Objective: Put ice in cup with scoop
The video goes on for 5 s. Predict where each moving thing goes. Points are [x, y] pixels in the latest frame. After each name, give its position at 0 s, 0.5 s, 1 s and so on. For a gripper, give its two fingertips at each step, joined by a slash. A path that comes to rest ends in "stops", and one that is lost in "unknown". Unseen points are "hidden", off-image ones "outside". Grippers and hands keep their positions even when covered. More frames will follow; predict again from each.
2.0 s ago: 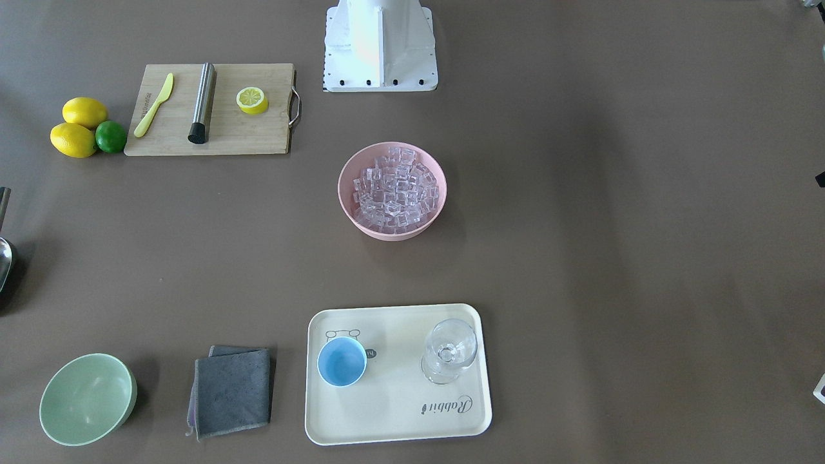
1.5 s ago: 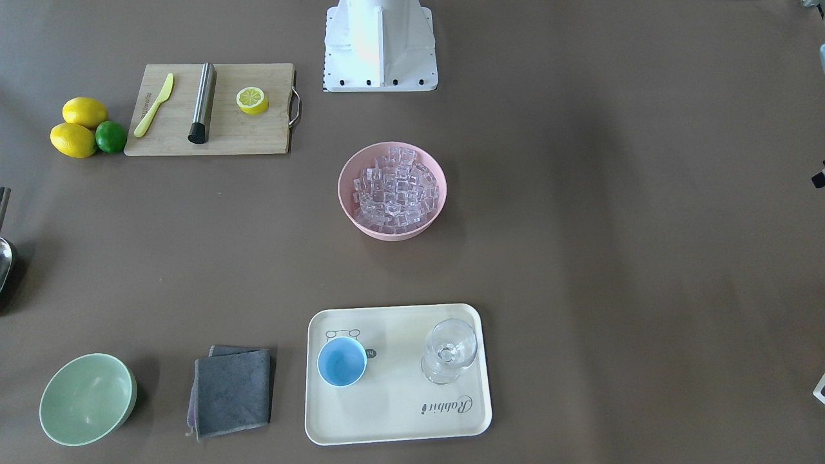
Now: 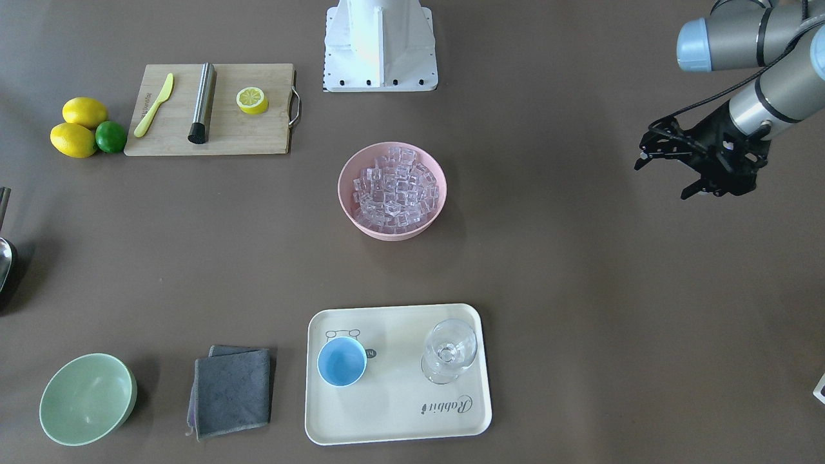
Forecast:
metal scoop: [3, 256] [3, 256] [3, 256] [3, 256] [3, 256] [3, 256] [3, 256] [6, 251] [12, 239] [33, 230] [79, 223]
robot's left gripper: [685, 194]/[641, 167] [616, 191]/[578, 159] [582, 194]/[552, 156] [543, 201]/[523, 160] [516, 210]/[504, 171] [493, 218]/[484, 180] [482, 218]/[477, 182] [479, 214]/[474, 178] [470, 214]/[465, 178] [455, 217]/[451, 180] [456, 220]/[450, 183]
robot's right gripper: outside outside [4, 197]/outside [18, 202]/outside [23, 203]/outside [25, 203]/outside [19, 205]/[1, 204] [20, 200]/[9, 200] [13, 177]/outside [8, 165]/outside [17, 166]/[4, 174]

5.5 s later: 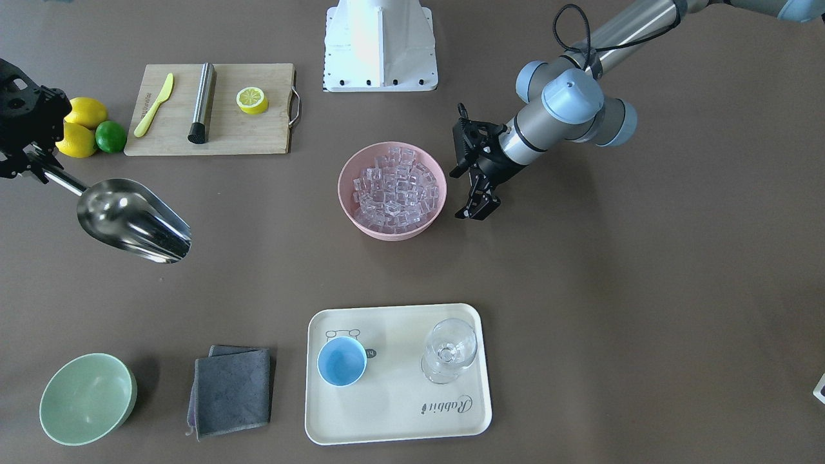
metal scoop: [126, 217] [178, 205] [226, 193] [251, 175] [274, 160] [290, 158] [306, 155] [320, 161] [334, 168] [350, 173] [362, 177]
robot's right gripper: [57, 170]/[46, 180] [83, 174]/[73, 183] [148, 164]/[141, 173] [178, 142]/[173, 151] [201, 132]/[197, 141] [230, 124]/[227, 134] [238, 119]/[236, 128] [251, 127]/[249, 136] [271, 135]/[269, 144] [286, 144]/[285, 153] [294, 151]/[293, 161]

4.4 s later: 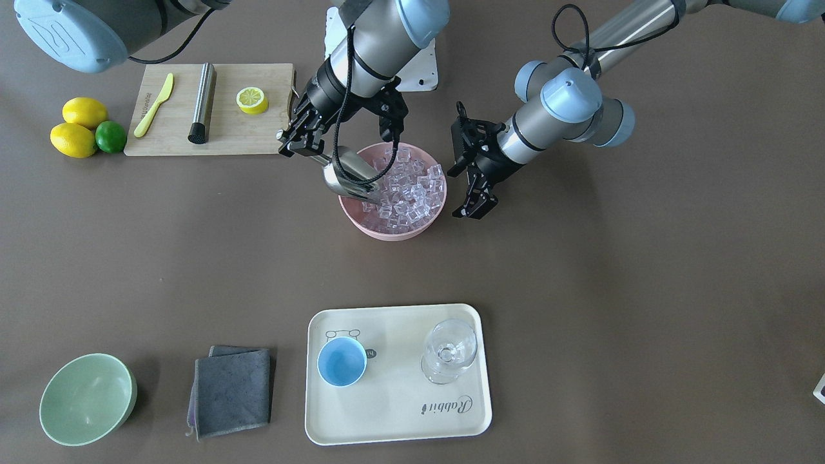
metal scoop: [348, 173] [361, 176] [367, 178] [372, 181] [376, 185] [379, 188] [380, 187] [379, 185] [377, 183] [361, 193] [343, 205]
robot's right gripper: [284, 143]/[283, 153] [293, 150]/[293, 160] [291, 161]/[290, 170] [295, 169]/[295, 178] [298, 180]/[298, 188] [303, 186]/[302, 195] [307, 190]/[307, 198] [310, 187]/[310, 196] [303, 187]/[302, 196] [296, 188]/[295, 197] [268, 198]/[265, 207]

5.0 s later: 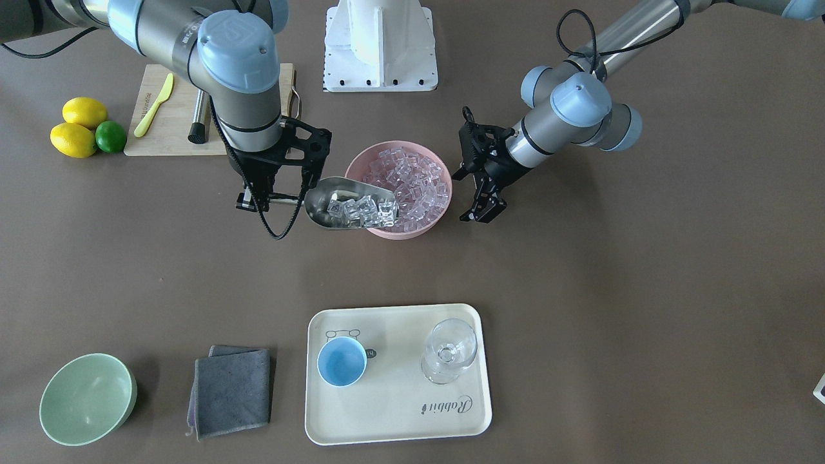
metal scoop: [344, 204] [305, 252] [289, 301] [290, 315] [294, 323] [297, 332] [296, 333] [294, 333] [291, 327] [288, 322] [281, 309]
robot's left gripper: [461, 224]/[453, 186] [463, 222]/[455, 184] [490, 206]/[482, 167] [520, 192]/[508, 151] [556, 198]/[536, 154] [690, 199]/[654, 155] [813, 194]/[775, 158] outside outside outside outside
robot's right gripper: [270, 197]/[267, 207] [240, 216]/[232, 225] [240, 245]/[230, 253] [248, 255]/[237, 263] [235, 251]/[225, 260] [229, 256]/[218, 265] [224, 259]/[214, 268] [219, 255]/[209, 265] [217, 252]/[207, 261] [212, 248]/[202, 258] [212, 246]/[202, 255]

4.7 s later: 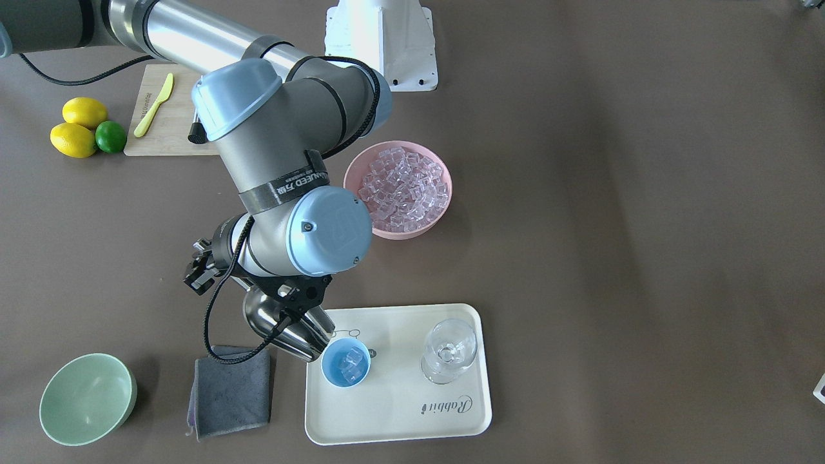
metal scoop: [287, 321] [276, 300] [184, 282] [54, 267] [19, 261] [12, 255] [13, 251] [15, 249] [16, 253] [16, 257] [17, 260]
robot's right gripper: [212, 248]/[202, 257] [209, 237]/[199, 247] [156, 194]/[143, 200] [72, 186]/[58, 188] [43, 187]/[31, 188] [35, 186]/[24, 186] [33, 189]/[22, 189] [34, 193]/[20, 194] [45, 196]/outside outside outside

